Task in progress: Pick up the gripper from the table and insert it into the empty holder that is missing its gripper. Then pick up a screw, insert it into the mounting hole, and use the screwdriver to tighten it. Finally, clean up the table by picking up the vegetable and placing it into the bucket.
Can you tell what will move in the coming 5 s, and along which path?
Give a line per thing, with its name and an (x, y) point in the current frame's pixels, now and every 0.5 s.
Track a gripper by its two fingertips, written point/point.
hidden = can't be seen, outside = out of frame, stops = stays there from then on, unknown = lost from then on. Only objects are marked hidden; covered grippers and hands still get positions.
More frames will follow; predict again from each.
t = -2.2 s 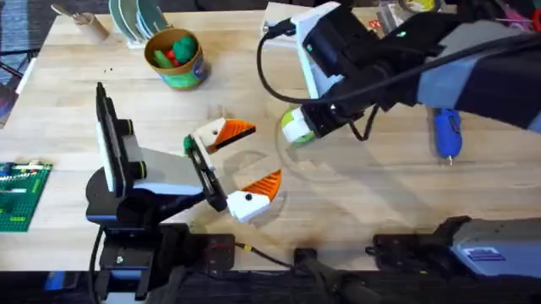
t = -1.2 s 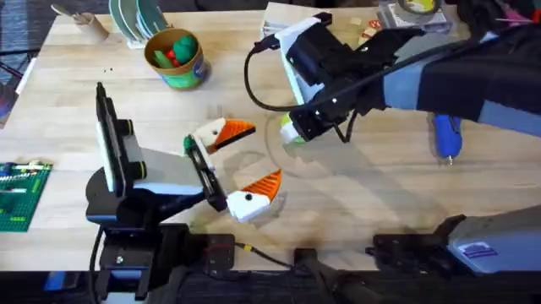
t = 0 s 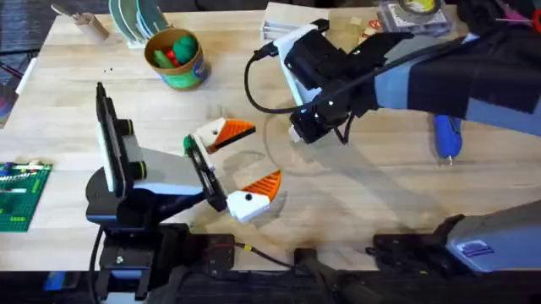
right gripper: (300, 128)/(304, 131) (297, 128)/(309, 133) (295, 126)/(308, 130) (293, 123)/(307, 127) (296, 123)/(305, 126) (298, 123)/(302, 125) (298, 112)/(301, 113) (297, 97)/(300, 99) (269, 93)/(273, 95) (229, 102)/(233, 103) (217, 124)/(220, 125)

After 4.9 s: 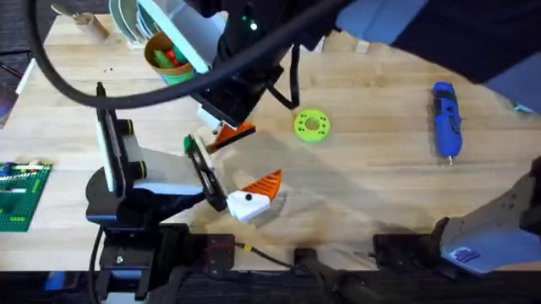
right gripper: (217, 123)/(221, 125) (216, 125)/(219, 127) (216, 127)/(219, 128) (214, 127)/(218, 129) (214, 128)/(217, 130) (213, 130)/(217, 132) (213, 132)/(216, 133) (213, 132)/(217, 133) (212, 132)/(218, 133) (228, 99)/(254, 89) (249, 57)/(298, 33)

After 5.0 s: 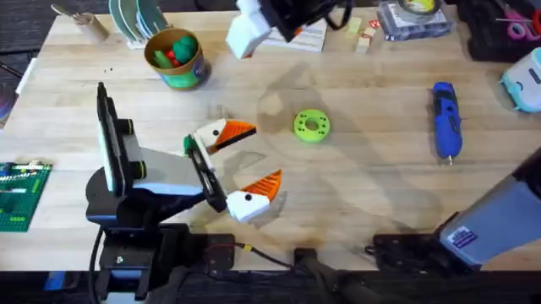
small black screw: (216, 133) (226, 154) stops
left gripper: (256, 129)/(281, 170) (268, 147)/(269, 149) stops
right gripper: (249, 57)/(298, 33) outside outside (467, 69)/(533, 95) (462, 89)/(519, 110) (444, 93)/(497, 108) (441, 91)/(493, 104) (434, 98)/(481, 107) (427, 105)/(470, 110) (428, 106)/(464, 110) (431, 106)/(459, 110)

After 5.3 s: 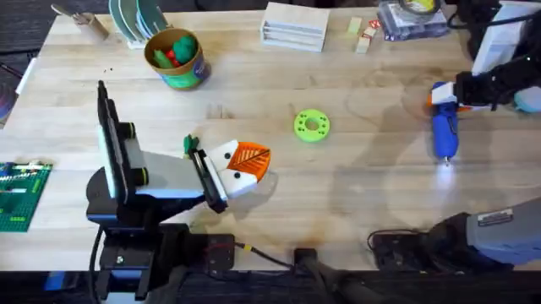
blue electric screwdriver: (445, 121) (447, 94) (449, 68) (411, 39) (320, 24) (246, 39) (200, 66) (197, 68) (196, 71) (195, 54) (295, 47)
right gripper: (433, 106)/(456, 110) (437, 70)/(462, 74) (442, 33)/(468, 38) (445, 12)/(472, 17) outside (224, 16)/(241, 2) (167, 57)/(194, 21) (166, 63)/(191, 29) (165, 65)/(189, 30) (161, 51)/(188, 14) (269, 40)/(290, 21)

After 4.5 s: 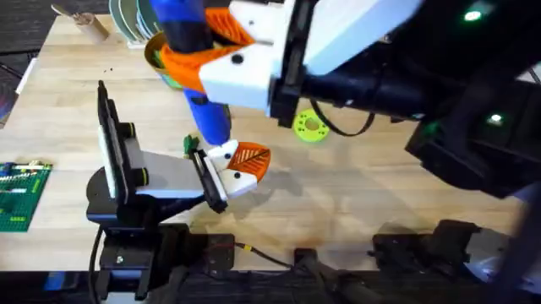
small black screw: (227, 155) (227, 155) (227, 155) (227, 155) (227, 155) (227, 155) (227, 155) (209, 131) (199, 129) hidden hidden
blue electric screwdriver: (195, 54) (295, 47) (355, 51) hidden hidden hidden (365, 65) stops
left gripper: (270, 149)/(270, 151) (270, 149)/(270, 151) (270, 149)/(270, 151) (270, 149)/(270, 151) (269, 149)/(270, 151) (269, 149)/(270, 151) (269, 149)/(270, 151) (249, 126)/(277, 165) (199, 116)/(242, 134) (143, 113)/(201, 117) (148, 123)/(205, 131)
right gripper: (161, 51)/(188, 14) (269, 40)/(290, 21) (340, 56)/(350, 42) (349, 81)/(352, 52) (347, 77)/(356, 37) (348, 43)/(368, 19) (348, 8)/(380, 0) (332, 21)/(365, 9) (325, 31)/(359, 16) stops

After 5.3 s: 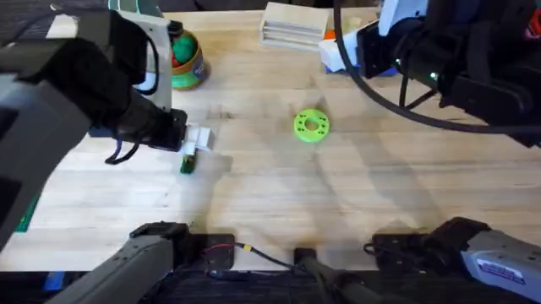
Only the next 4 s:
green toy vegetable: (189, 155) (189, 155) (189, 155) (193, 156) (185, 111) (173, 59) (165, 33) (169, 48) (167, 53)
left gripper: (150, 128)/(207, 139) (158, 147)/(208, 157) (164, 155)/(210, 163) (183, 157)/(201, 162) (178, 111)/(191, 115) (167, 56)/(180, 59) (158, 27)/(173, 27) (154, 42)/(179, 37) (126, 32)/(183, 22)

